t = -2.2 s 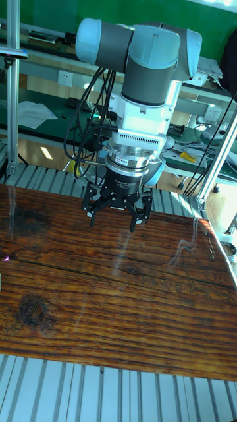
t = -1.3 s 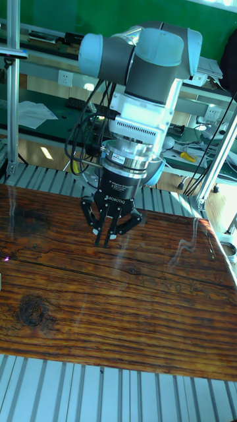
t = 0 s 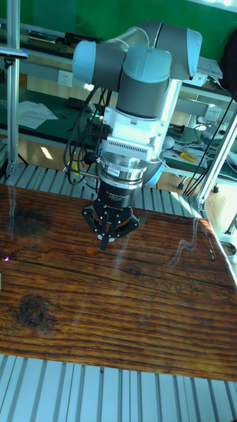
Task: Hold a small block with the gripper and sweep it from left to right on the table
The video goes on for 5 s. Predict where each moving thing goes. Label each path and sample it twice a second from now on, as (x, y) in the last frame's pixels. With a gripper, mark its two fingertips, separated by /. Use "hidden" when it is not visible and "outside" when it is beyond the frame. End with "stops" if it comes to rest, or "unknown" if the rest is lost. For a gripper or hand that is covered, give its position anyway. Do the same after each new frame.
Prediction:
black two-finger gripper: (102, 249)/(105, 250) (98, 251)/(101, 252) (94, 254)/(98, 254) (93, 255)/(96, 256) (92, 256)/(95, 257) (91, 258)/(95, 258) (91, 259)/(94, 260) (85, 264)/(88, 264) (79, 268)/(82, 268) (66, 273)/(70, 273) (47, 279)/(50, 279)

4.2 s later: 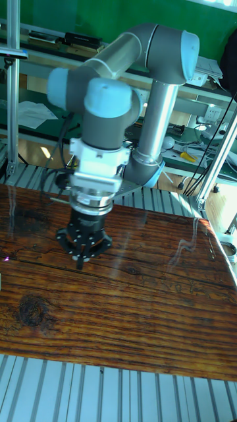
black two-finger gripper: (78, 269)/(81, 269) (58, 275)/(62, 275) (39, 281)/(43, 281) (21, 283)/(24, 284) (3, 279)/(5, 280) (0, 279)/(1, 280) (0, 280)/(0, 283) (0, 283)/(0, 286) (0, 287)/(0, 290) (0, 291)/(0, 294) (0, 291)/(0, 294)

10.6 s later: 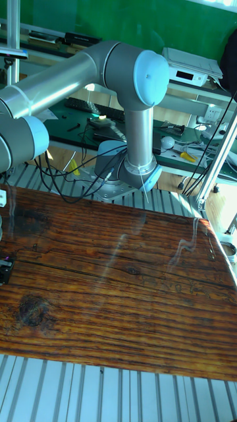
black two-finger gripper: (0, 290)/(0, 294) (0, 291)/(0, 294) (0, 292)/(0, 295) (0, 292)/(0, 296) (0, 293)/(0, 296) (0, 293)/(0, 296) (0, 293)/(0, 296) (0, 292)/(0, 296) (0, 293)/(0, 296) (0, 294)/(0, 297) (0, 295)/(0, 299)

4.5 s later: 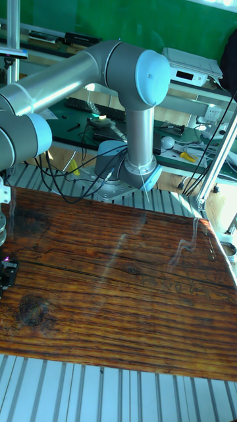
black two-finger gripper: (0, 294)/(0, 297) (0, 295)/(0, 299) (0, 296)/(0, 300) (0, 297)/(0, 301) (0, 298)/(0, 301) (0, 298)/(0, 301) (0, 299)/(0, 302) stops

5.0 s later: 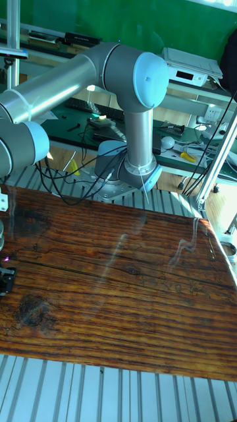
black two-finger gripper: (0, 301)/(0, 304) (0, 301)/(0, 304) (0, 301)/(0, 304) (0, 301)/(1, 305) (0, 301)/(2, 305) (0, 301)/(4, 305) (0, 302)/(5, 305) (0, 302)/(7, 306) (0, 303)/(11, 306) (0, 304)/(13, 308) (0, 305)/(14, 308)

